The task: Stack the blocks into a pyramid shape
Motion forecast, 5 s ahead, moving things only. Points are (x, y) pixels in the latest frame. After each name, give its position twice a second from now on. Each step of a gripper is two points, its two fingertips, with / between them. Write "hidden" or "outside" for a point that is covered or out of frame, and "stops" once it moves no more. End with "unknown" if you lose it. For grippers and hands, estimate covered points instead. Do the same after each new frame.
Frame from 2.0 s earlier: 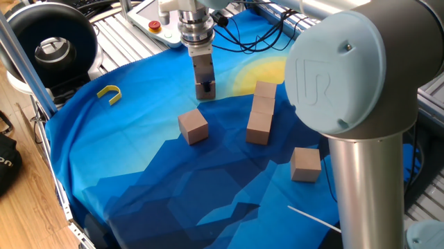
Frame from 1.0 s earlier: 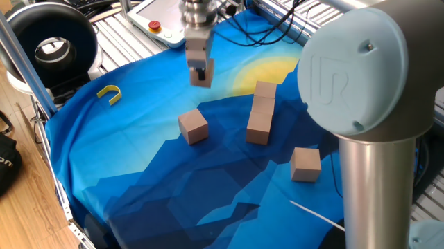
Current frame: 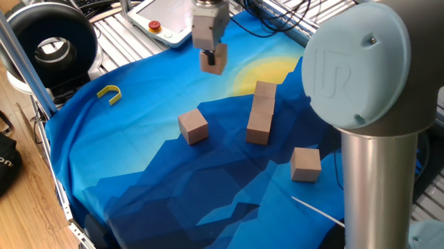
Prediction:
wooden cube: (214, 59) (228, 63) (237, 66) (238, 67) (234, 63) (237, 63) (243, 66) (249, 68) (257, 75) (263, 78) (264, 79)
robot gripper: (212, 65)/(216, 52) (226, 70)/(231, 56) (235, 73)/(240, 59) (235, 73)/(241, 59) (231, 70)/(238, 56) (233, 70)/(240, 56) (241, 73)/(247, 59) (247, 75)/(252, 61) (256, 82)/(259, 68) (263, 85)/(265, 70) (264, 87)/(266, 72)

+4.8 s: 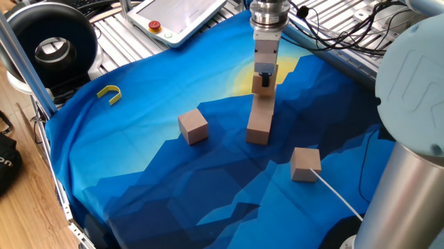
wooden cube: (265, 79) (262, 80) (259, 81) (258, 80) (256, 79) (252, 75) (251, 73) (253, 77) (259, 80) stops
robot gripper: (266, 86)/(267, 71) (262, 87)/(264, 72) (259, 88)/(262, 73) (257, 86)/(260, 72) (254, 85)/(259, 70) (250, 82)/(256, 68) (249, 81)/(255, 66) (252, 85)/(257, 70) (259, 87)/(262, 72) (264, 88)/(266, 73) (263, 88)/(266, 73)

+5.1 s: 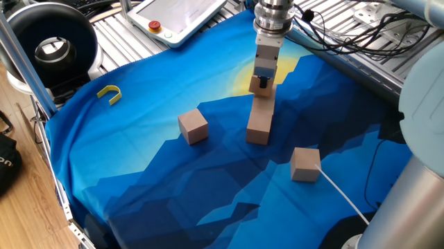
robot gripper: (263, 88)/(266, 73) (264, 90)/(267, 74) (264, 90)/(268, 74) (267, 92)/(269, 77) (267, 94)/(270, 78) stops

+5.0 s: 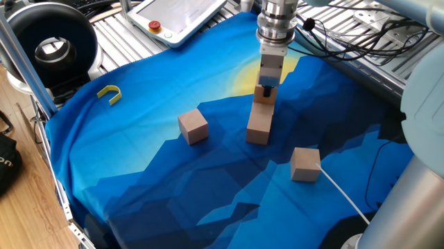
robot gripper: (266, 97)/(269, 80) (266, 97)/(269, 80) (266, 97)/(269, 80) (266, 97)/(269, 80) (267, 98)/(270, 80) (267, 101)/(270, 78) (267, 101)/(270, 74) (269, 91)/(270, 65) (251, 75)/(263, 51) (244, 66)/(263, 46) (241, 58)/(264, 40)

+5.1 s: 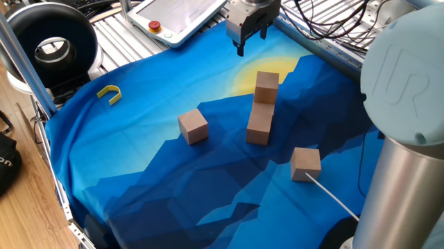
robot gripper: (241, 56)/(264, 39) (241, 55)/(264, 37) (242, 54)/(264, 35) (231, 53)/(253, 34) (201, 63)/(226, 47) (178, 80)/(208, 68) (170, 91)/(203, 79) (169, 95)/(201, 84) (172, 95)/(201, 86) (176, 95)/(201, 87) (173, 98)/(196, 91)

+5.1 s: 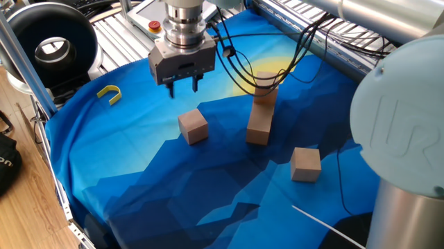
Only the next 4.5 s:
robot gripper: (172, 98)/(196, 91) (172, 109)/(198, 102) (173, 116)/(203, 107) (174, 121)/(205, 112) (176, 127)/(208, 117) (180, 129)/(206, 120) (178, 128)/(204, 119) (179, 128)/(203, 119) (181, 129)/(204, 118) (181, 125)/(204, 113)

